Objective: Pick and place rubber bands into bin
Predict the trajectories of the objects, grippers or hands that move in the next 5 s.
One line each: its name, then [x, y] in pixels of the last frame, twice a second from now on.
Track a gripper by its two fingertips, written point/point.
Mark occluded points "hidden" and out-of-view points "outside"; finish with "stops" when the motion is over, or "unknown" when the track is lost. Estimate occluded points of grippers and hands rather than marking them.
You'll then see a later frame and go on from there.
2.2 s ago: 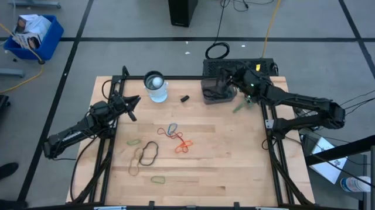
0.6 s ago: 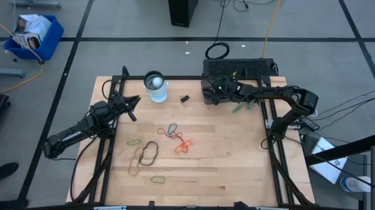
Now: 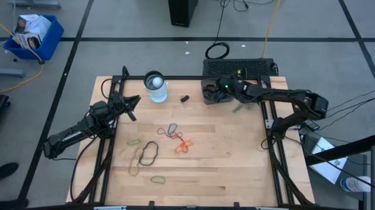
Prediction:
orange rubber band: [186, 143] [186, 143] [186, 143] [186, 143] [186, 143] [186, 143] [186, 143] [186, 143] [191, 133] [202, 105] [210, 87]
robot's right gripper: [215, 86]/[219, 81] [203, 110]/[203, 104] [198, 126]/[198, 121] [193, 140]/[193, 135] [193, 144]/[193, 139] [193, 144]/[192, 140] [192, 146]/[192, 142] [192, 144]/[192, 144] [190, 134]/[190, 134] [197, 110]/[197, 110] [213, 85]/[213, 85]

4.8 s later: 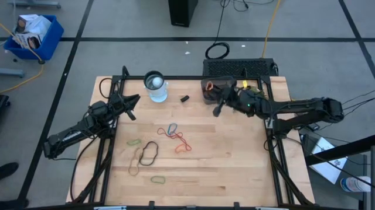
orange rubber band: [209, 86] [210, 89] [211, 92] [211, 93] stops
robot's left gripper: [139, 95]/[141, 97] [139, 95]/[141, 97] [139, 95]/[141, 97] [139, 95]/[141, 97] [138, 93]/[139, 95] [142, 96]/[142, 99] [162, 110]/[163, 113] [173, 121]/[173, 123] [177, 121]/[177, 123] [176, 116]/[178, 123] [171, 118]/[173, 124]
robot's right gripper: [209, 90]/[209, 90] [215, 85]/[215, 85] [214, 92]/[214, 92] [212, 92]/[213, 91] [211, 92]/[215, 89] [208, 91]/[213, 87] [211, 111]/[214, 105] [212, 116]/[214, 110] stops

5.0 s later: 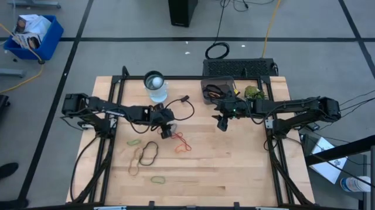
blue rubber band: [172, 129] [172, 129] [173, 129] [175, 127] [179, 122] [184, 117] [187, 114] stops
robot's left gripper: [171, 118]/[173, 124] [173, 121]/[174, 125] [173, 122]/[174, 126] [173, 125]/[173, 125] [178, 120]/[178, 120] [187, 111]/[187, 111] [189, 108]/[189, 108] [190, 109]/[190, 109] stops
robot's right gripper: [212, 116]/[215, 110] [212, 116]/[215, 110] [212, 116]/[214, 110] [212, 116]/[214, 110] [212, 116]/[214, 110] [203, 120]/[203, 113] [194, 121]/[194, 115] [188, 119]/[189, 113] [188, 117]/[188, 113] stops

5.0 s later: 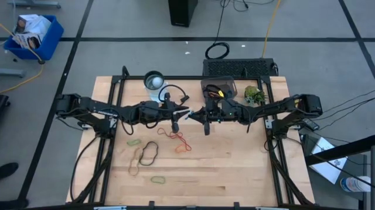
blue rubber band: [189, 115] [202, 101] [212, 96] [217, 92] [215, 93] stops
robot's left gripper: [189, 108]/[190, 111] [189, 106]/[191, 113] [189, 108]/[191, 114] [188, 104]/[190, 111] [188, 105]/[190, 111] [188, 105]/[190, 111] [182, 88]/[186, 92] [183, 88]/[186, 93] [183, 97]/[186, 101] [184, 97]/[187, 102] [185, 99]/[185, 100]
robot's right gripper: [189, 115]/[189, 115] [200, 104]/[200, 104] [216, 86]/[217, 86] [218, 92]/[218, 92] [217, 92]/[218, 91] [214, 94]/[218, 91] [214, 90]/[219, 86] stops

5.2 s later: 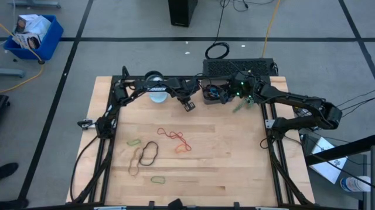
robot's left gripper: [185, 99]/[185, 99] [185, 99]/[186, 100] [185, 98]/[186, 100] [184, 98]/[187, 102] [184, 95]/[188, 100] [184, 95]/[188, 101] [184, 96]/[188, 101] [184, 96]/[187, 99] [185, 97]/[185, 98] [187, 96]/[187, 96] [190, 78]/[190, 78]

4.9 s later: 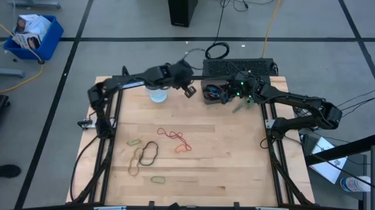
small black rubber band: hidden [192, 77] [200, 92] [200, 99] [201, 100] [201, 100] [202, 100] [202, 101] [204, 97] [205, 90] [209, 90]
robot's left gripper: [190, 81]/[190, 81] [190, 76]/[190, 76] [200, 92]/[200, 93] [202, 99]/[202, 99] [202, 99]/[202, 99] [202, 100]/[202, 100] [200, 100]/[200, 101] [201, 101]/[201, 101] [201, 98]/[203, 102] [189, 97]/[191, 105] [190, 92]/[193, 100]
robot's right gripper: [216, 91]/[220, 87] [212, 99]/[214, 95] [204, 107]/[204, 101] [202, 110]/[202, 104] [202, 108]/[202, 101] [202, 107]/[202, 101] [202, 106]/[202, 100] [202, 103]/[202, 103] [202, 104]/[202, 104] [207, 97]/[207, 97] [215, 85]/[215, 85]

